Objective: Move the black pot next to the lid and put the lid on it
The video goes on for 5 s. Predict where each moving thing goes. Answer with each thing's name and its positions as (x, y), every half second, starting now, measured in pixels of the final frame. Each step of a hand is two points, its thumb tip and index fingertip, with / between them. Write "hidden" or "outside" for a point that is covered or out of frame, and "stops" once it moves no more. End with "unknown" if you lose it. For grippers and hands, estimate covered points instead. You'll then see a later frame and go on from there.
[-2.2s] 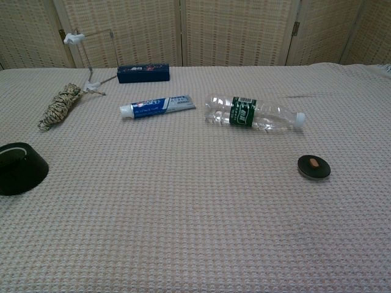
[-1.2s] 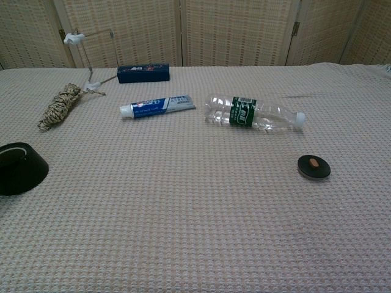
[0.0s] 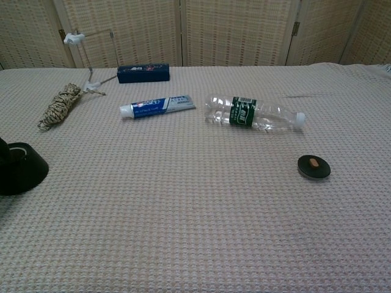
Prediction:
black teapot: (15, 168) (15, 168) (15, 170) (30, 161) (88, 144) (159, 139) (202, 142) (222, 145) (235, 154) (239, 160) (239, 160)
left robot hand: (1, 166)/(7, 153) (2, 164)/(8, 153) (1, 149)/(6, 139) (11, 124)/(16, 118) (66, 95)/(73, 94) (145, 87)/(152, 87) (203, 97)/(212, 96) (231, 106)/(239, 105) (240, 114)/(247, 113) (228, 136)/(254, 115) (204, 159)/(250, 115)

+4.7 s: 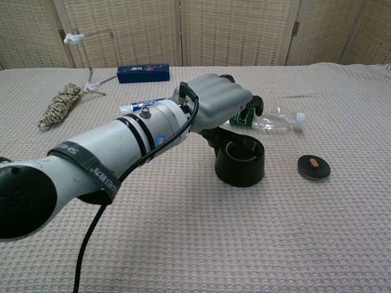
black lid with wooden knob: (314, 167) (314, 167) (314, 167) (314, 167) (314, 167) (314, 167) (314, 167) (302, 149) (270, 128) (247, 141) (243, 146)
left robot hand: (221, 148)/(259, 114) (193, 166)/(243, 115) (127, 139)/(163, 88) (54, 123)/(80, 74) (3, 124)/(22, 77) (0, 125)/(14, 78) (0, 126)/(13, 79) (0, 126)/(11, 79) (0, 126)/(8, 79) (0, 127)/(5, 80) (0, 126)/(4, 79)
right robot hand: outside outside outside outside (361, 166)/(322, 125) (334, 179)/(300, 147) (325, 182)/(298, 156) (309, 163)/(285, 140) (276, 142)/(252, 119) (255, 151)/(229, 129) (262, 149)/(224, 118)

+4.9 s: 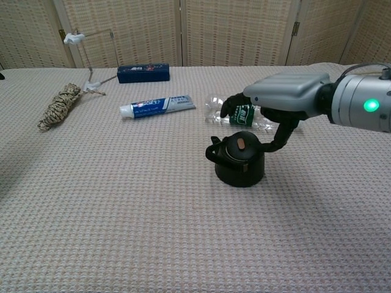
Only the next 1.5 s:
right robot hand: (260, 147)/(222, 116) (269, 158)/(232, 127) (290, 146)/(254, 111) outside

